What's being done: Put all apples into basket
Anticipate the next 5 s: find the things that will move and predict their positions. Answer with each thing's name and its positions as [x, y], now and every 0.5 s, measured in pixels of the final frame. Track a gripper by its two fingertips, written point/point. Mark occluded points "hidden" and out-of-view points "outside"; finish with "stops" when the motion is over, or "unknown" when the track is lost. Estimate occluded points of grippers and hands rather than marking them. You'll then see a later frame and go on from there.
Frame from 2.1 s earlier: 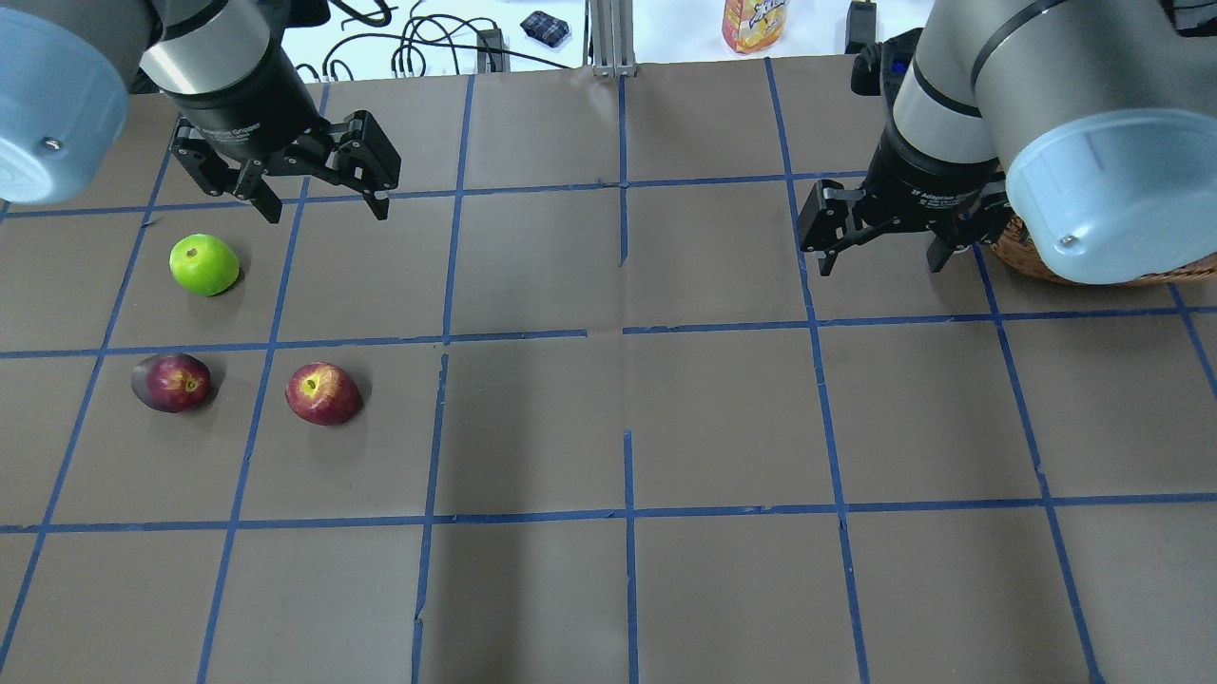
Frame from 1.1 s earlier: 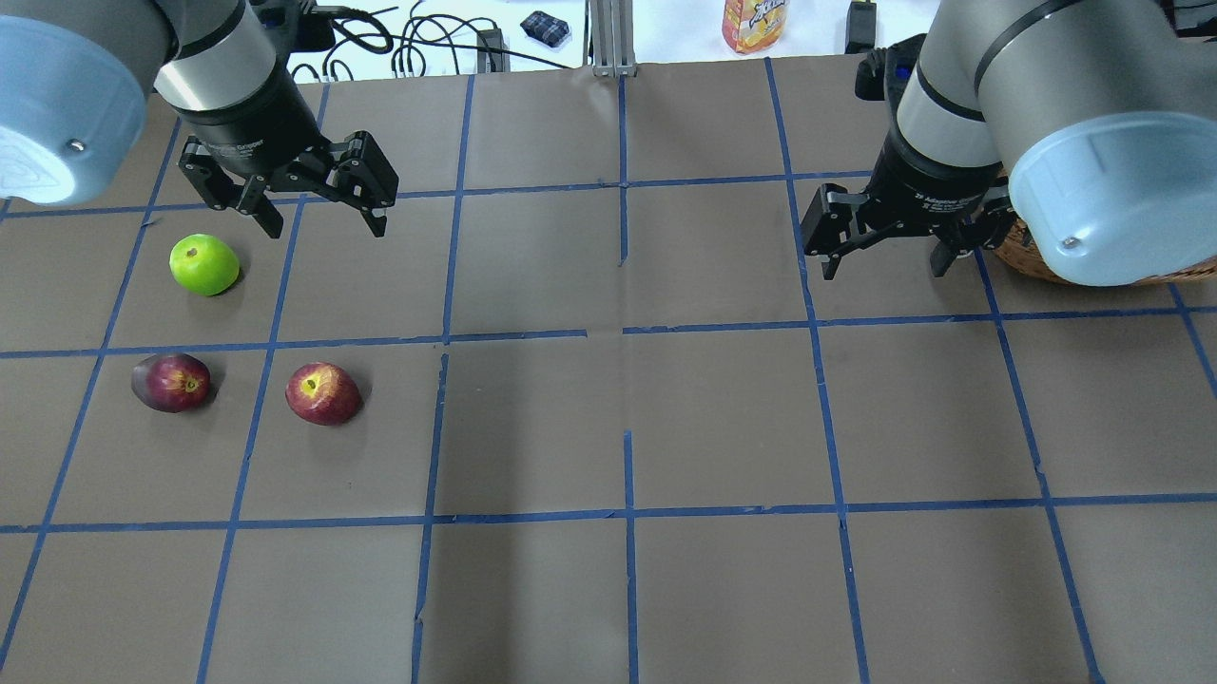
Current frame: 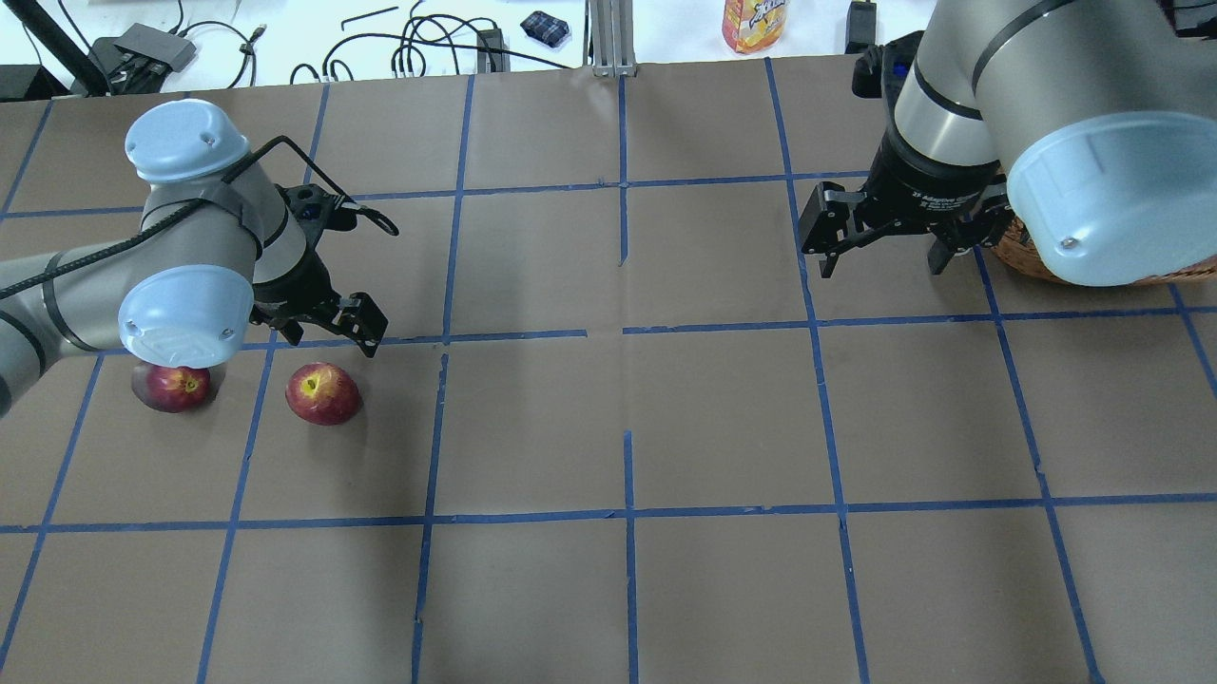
red apple: [323, 393] [323, 393] [321, 392] [380, 382] [497, 365] [609, 348] [625, 354] [642, 360] [658, 367] stops
robot's left gripper: [302, 339]/[371, 350] [286, 368]/[352, 380] [291, 381]/[352, 392] [315, 365]/[367, 370] [412, 315]/[473, 311] [580, 348]/[640, 338] [630, 369]/[687, 361] [596, 324]/[666, 316] [365, 262]/[440, 272] [188, 298]/[254, 317] [144, 326]/[202, 348]
robot's right gripper: [826, 270]/[927, 267] [827, 272]/[927, 270] [825, 274]/[925, 271] [825, 274]/[924, 272] [825, 269]/[925, 266] [836, 224]/[941, 221] [836, 160]/[943, 156] [808, 180]/[901, 177] [720, 239]/[802, 238] [645, 315]/[718, 318] [620, 344]/[690, 347]

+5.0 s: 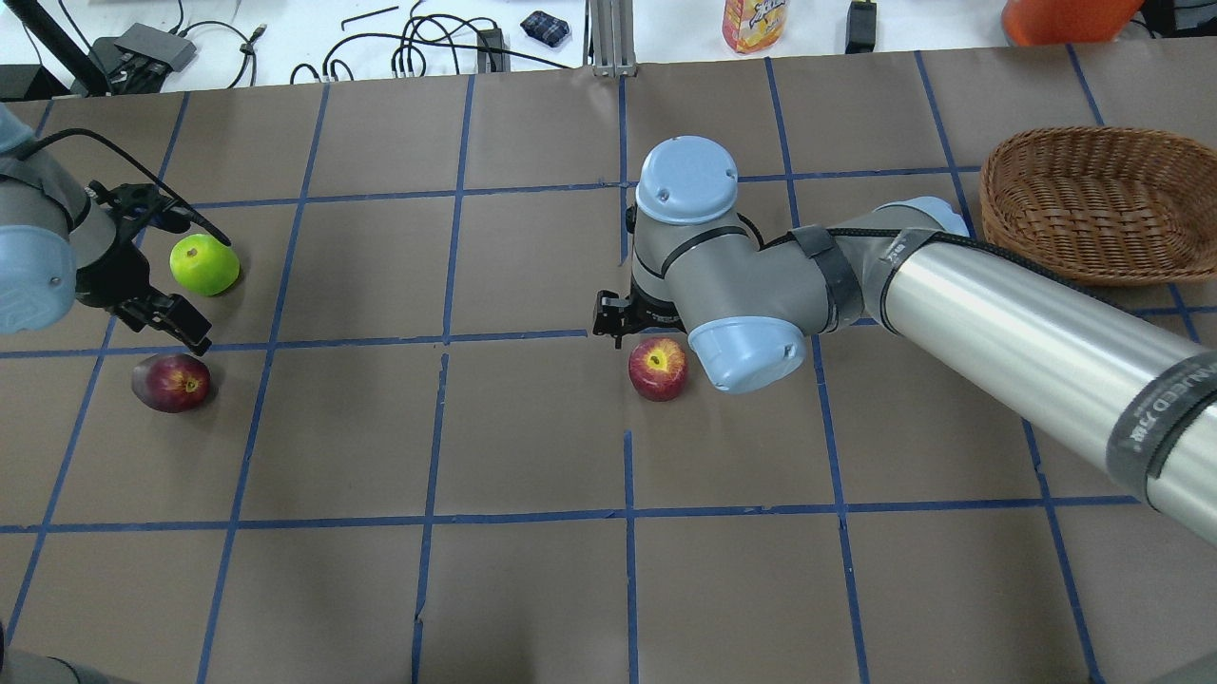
red apple: [658, 367] [654, 368] [651, 369] [773, 310] [927, 236] [1055, 188] [1126, 195] [1156, 199] [1143, 198] [1145, 198] hidden
dark purple-red apple: [171, 382] [171, 382] [171, 382] [174, 369] [178, 353] [246, 339] [451, 330] [614, 337] [653, 359] stops
robot's left gripper: [144, 327]/[203, 348] [143, 335]/[197, 358] [141, 349]/[191, 373] [150, 358]/[199, 380] [144, 348]/[189, 367] [215, 297]/[267, 315] [426, 286]/[484, 292] [597, 322]/[658, 318] [621, 352]/[684, 346] [557, 328]/[626, 319] [359, 259]/[425, 262]
robot's right gripper: [621, 343]/[691, 345] [615, 363]/[683, 363] [619, 376]/[686, 372] [646, 333]/[702, 332] [849, 219]/[911, 217] [1042, 188]/[1100, 183] [1123, 192]/[1174, 183] [1148, 199]/[1207, 189] [1116, 192]/[1175, 185] [947, 198]/[1014, 199] [749, 272]/[824, 277]

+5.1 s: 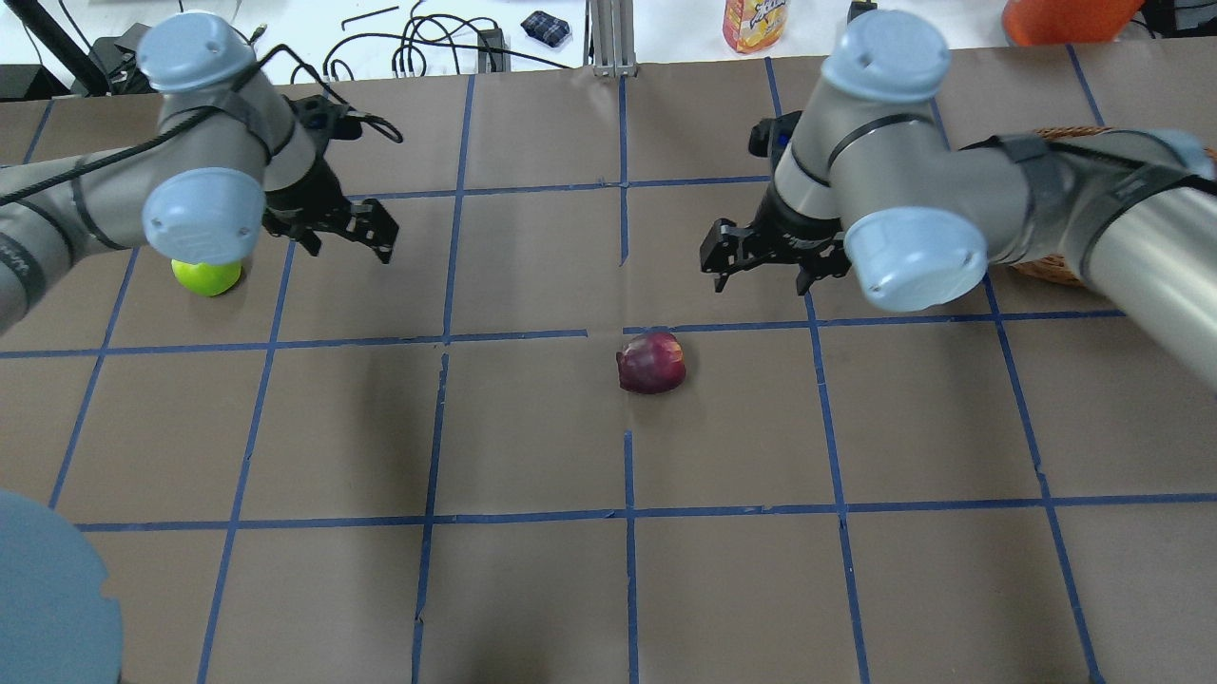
dark purple-red apple: [650, 363] [650, 363] [648, 365] [648, 366] [647, 364] [699, 319] [863, 220] [1049, 165] [1059, 179] [1069, 193] hidden
green apple: [203, 264] [207, 266] [207, 266] [212, 256] [231, 239] [327, 245] [450, 276] [599, 313] [617, 330] [634, 346] [641, 352]
robot's left gripper: [318, 249]/[383, 256] [176, 223]/[235, 244] [163, 246]/[218, 263] [185, 255]/[235, 270] [208, 226]/[255, 238] [301, 242]/[350, 245] [430, 273]/[488, 270] [574, 315]/[637, 309] [608, 347]/[670, 342] [564, 287]/[634, 282] [398, 243]/[474, 247]
robot's right gripper: [720, 287]/[796, 291] [642, 344]/[715, 351] [610, 350]/[680, 357] [612, 355]/[680, 360] [614, 369]/[681, 370] [640, 329]/[704, 329] [839, 217]/[909, 209] [1024, 174]/[1086, 162] [1064, 184]/[1128, 174] [1028, 172]/[1091, 156] [844, 206]/[911, 185]

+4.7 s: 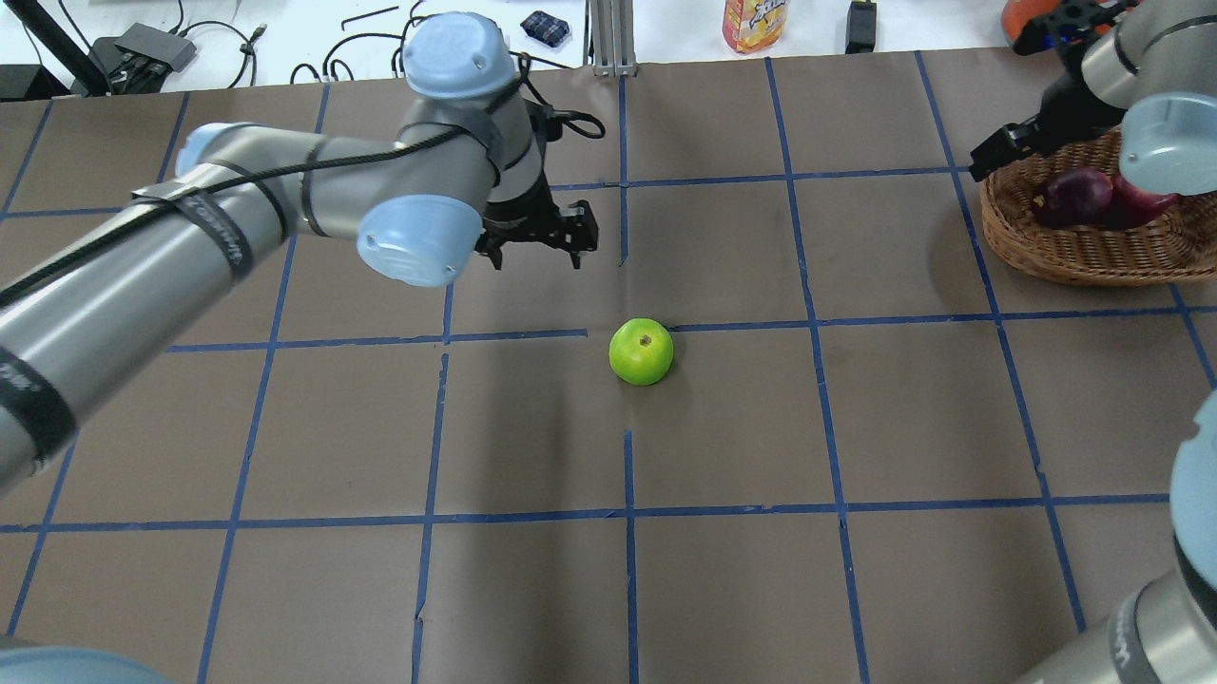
green apple: [641, 352] [641, 352] [641, 352] [639, 353] [644, 353] [653, 337] [731, 265] [858, 192] [952, 191] [1047, 190] [1038, 216]
robot's left gripper: [505, 264]/[576, 263] [364, 236]/[443, 242] [330, 226]/[417, 232] [307, 213]/[401, 214] [304, 210]/[400, 210] [303, 204]/[401, 205] [296, 204]/[394, 206] [294, 195]/[393, 195] [294, 188]/[394, 189] [288, 172]/[389, 173] [292, 170]/[392, 171]
robot's right gripper: [977, 173]/[1040, 152] [761, 240]/[833, 228] [639, 319]/[711, 329] [603, 345]/[672, 352] [618, 345]/[685, 350] [619, 332]/[680, 336] [679, 249]/[739, 253] [867, 160]/[931, 156] [1001, 169]/[1057, 157] [1020, 181]/[1072, 168] [1021, 179]/[1080, 163]

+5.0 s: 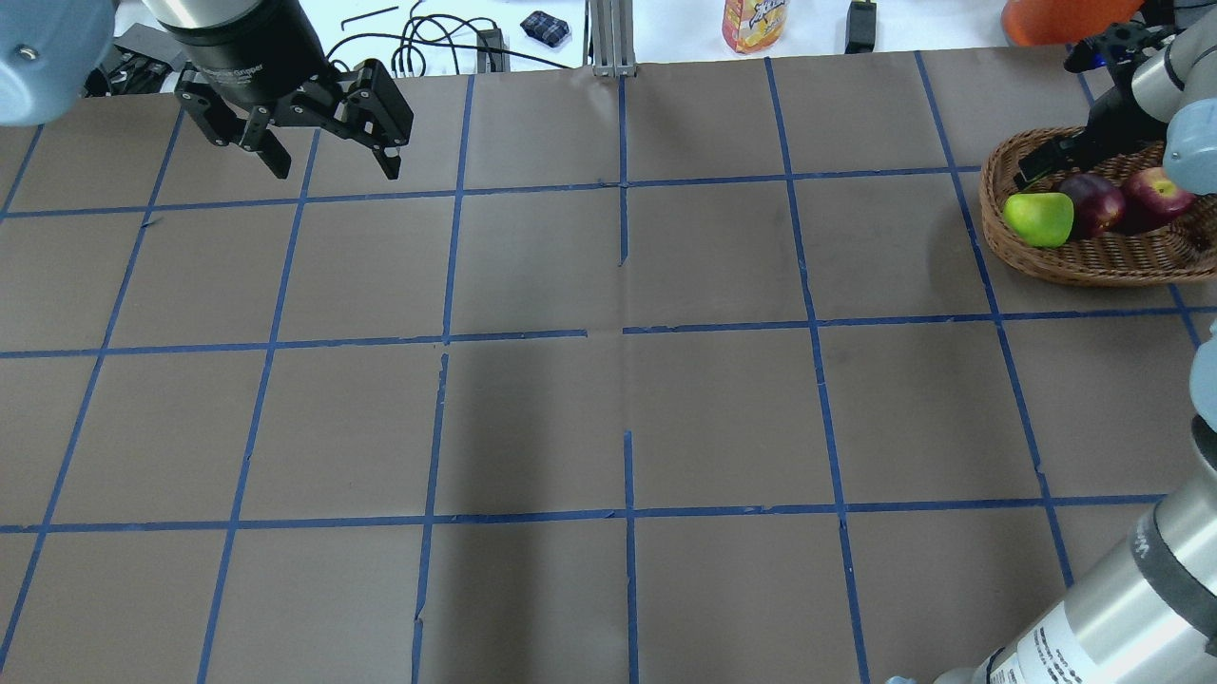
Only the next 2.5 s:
robot's right gripper: [1021, 181]/[1080, 164] [1010, 148]/[1074, 130] [913, 133]/[996, 130] [822, 150]/[928, 148] [831, 177]/[943, 165] [849, 188]/[962, 170]

